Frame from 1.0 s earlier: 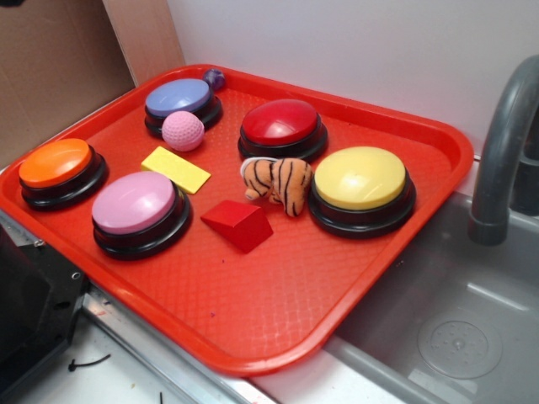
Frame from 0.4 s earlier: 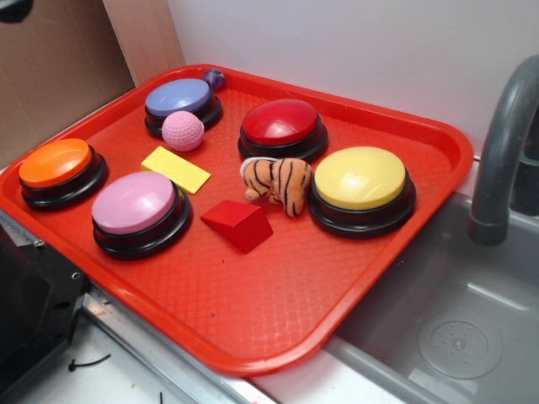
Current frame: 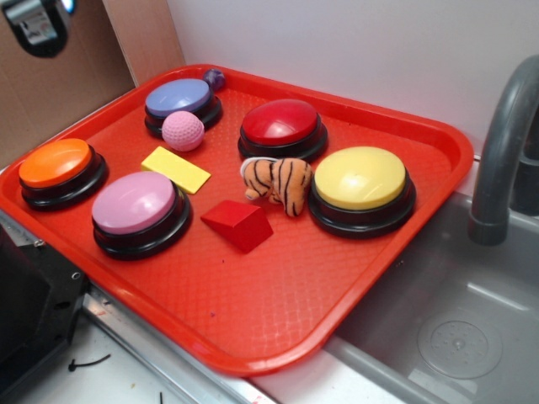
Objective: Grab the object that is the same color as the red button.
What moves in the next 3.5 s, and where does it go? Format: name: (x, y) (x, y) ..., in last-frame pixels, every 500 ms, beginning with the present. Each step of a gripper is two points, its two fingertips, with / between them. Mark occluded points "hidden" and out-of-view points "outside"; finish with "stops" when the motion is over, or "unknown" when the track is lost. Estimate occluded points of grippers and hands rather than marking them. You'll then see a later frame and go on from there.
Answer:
red wedge block: (239, 225) (239, 225) (239, 225) (239, 225) (239, 225) (238, 225) (236, 225) (196, 153)
plush tiger toy: (278, 183) (278, 183) (278, 183) (279, 184) (283, 187) (285, 186) (286, 182) (272, 173)
pink button: (141, 215) (141, 215) (141, 215) (141, 215) (141, 215) (141, 215) (141, 215) (125, 213)
robot's right gripper: (77, 14)/(68, 39) (181, 60)/(134, 107) (231, 137)/(172, 184) (270, 192)/(215, 236) (277, 209)/(221, 253) (271, 233)/(212, 275) (265, 226)/(222, 256) (227, 138)/(207, 170)

